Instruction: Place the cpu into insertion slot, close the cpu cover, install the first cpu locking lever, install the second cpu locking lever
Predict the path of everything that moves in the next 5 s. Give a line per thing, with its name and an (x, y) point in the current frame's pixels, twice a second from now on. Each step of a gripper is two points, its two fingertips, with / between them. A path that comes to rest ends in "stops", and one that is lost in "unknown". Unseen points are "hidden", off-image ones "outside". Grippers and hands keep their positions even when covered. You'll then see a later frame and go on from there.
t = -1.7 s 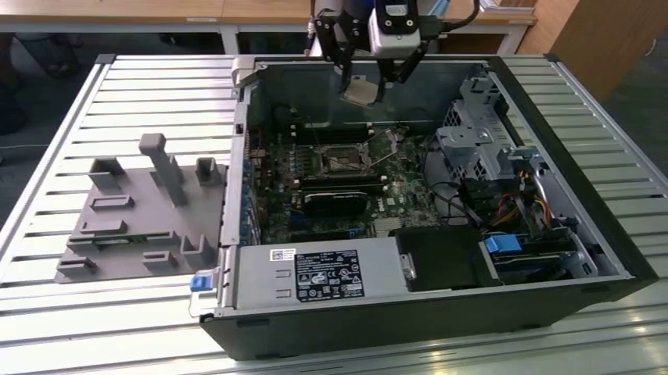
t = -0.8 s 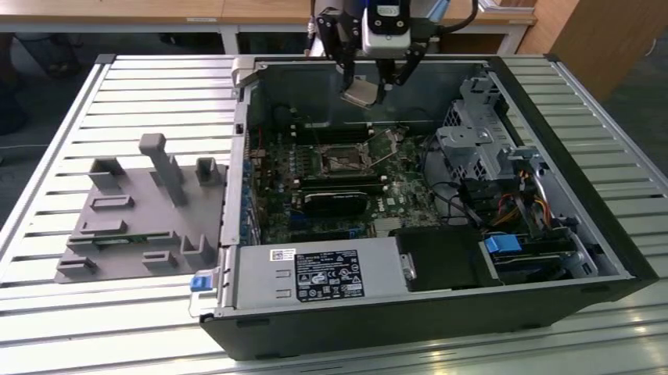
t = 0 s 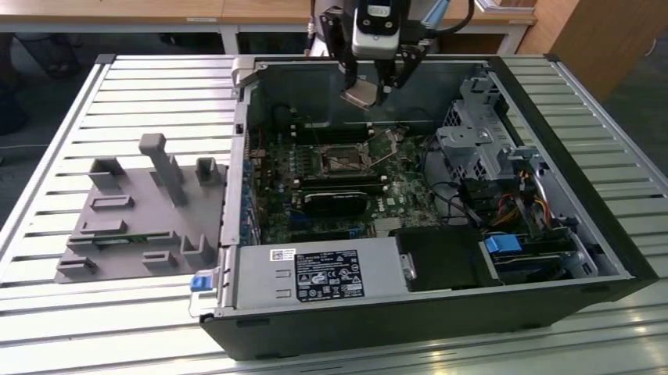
gripper: (380, 104)/(353, 91) (380, 106)/(355, 91) (380, 107)/(356, 91) (379, 108)/(358, 91) (379, 110)/(360, 92) (378, 112)/(361, 93) (378, 113)/(362, 94) (377, 114)/(364, 95) stops

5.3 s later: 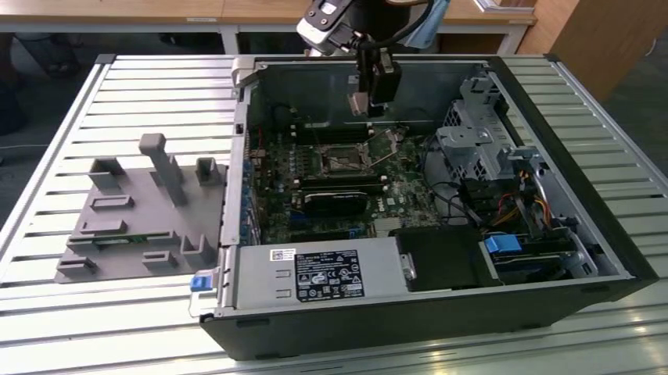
square silver CPU: (364, 103) (364, 104) (363, 106) (362, 108) (362, 109) (361, 111) (361, 112) (360, 114) (359, 117) stops
gripper: (374, 118)/(367, 97) (374, 119)/(367, 99) (373, 121)/(366, 100) (372, 123)/(366, 102) (371, 125)/(365, 104) (370, 126)/(364, 106) (369, 128)/(363, 108) (368, 130)/(362, 109) (367, 132)/(361, 111) stops

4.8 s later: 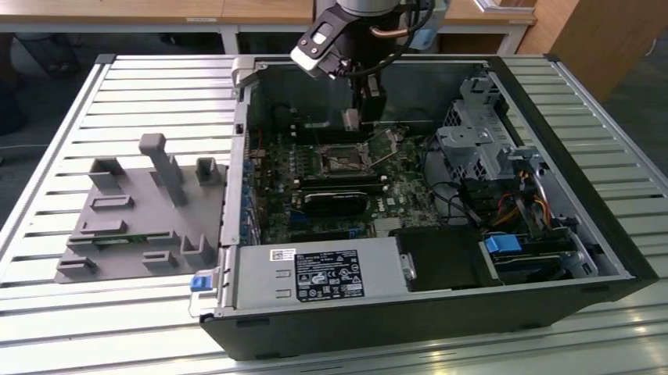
square silver CPU: (357, 119) (356, 120) (356, 122) (356, 124) (355, 125) (354, 127) (354, 128) (353, 129) stops
gripper: (365, 134)/(360, 114) (365, 136)/(360, 115) (364, 137)/(359, 117) (363, 139)/(359, 118) (363, 140)/(358, 120) (362, 142)/(358, 122) (361, 143)/(357, 123) (361, 145)/(357, 125) stops

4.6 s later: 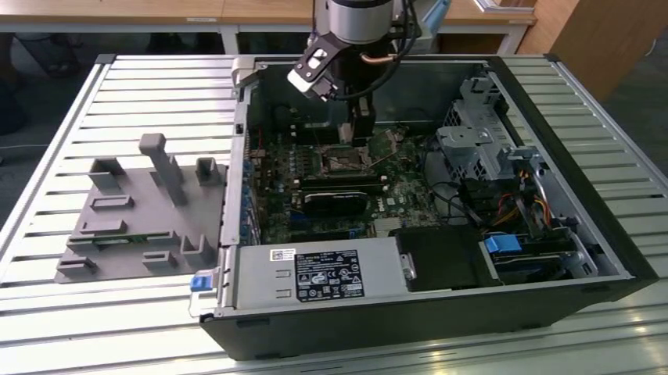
square silver CPU: (352, 132) (351, 134) (351, 137) (350, 139) (349, 141) (348, 144) (346, 146) (344, 149) (344, 152) stops
gripper: (359, 148)/(355, 128) (358, 149)/(355, 129) (358, 151)/(354, 132) (357, 154)/(353, 135) (356, 157)/(352, 137) (354, 159)/(350, 140) (351, 161)/(347, 142) (349, 164)/(346, 145) (349, 167)/(345, 148) stops

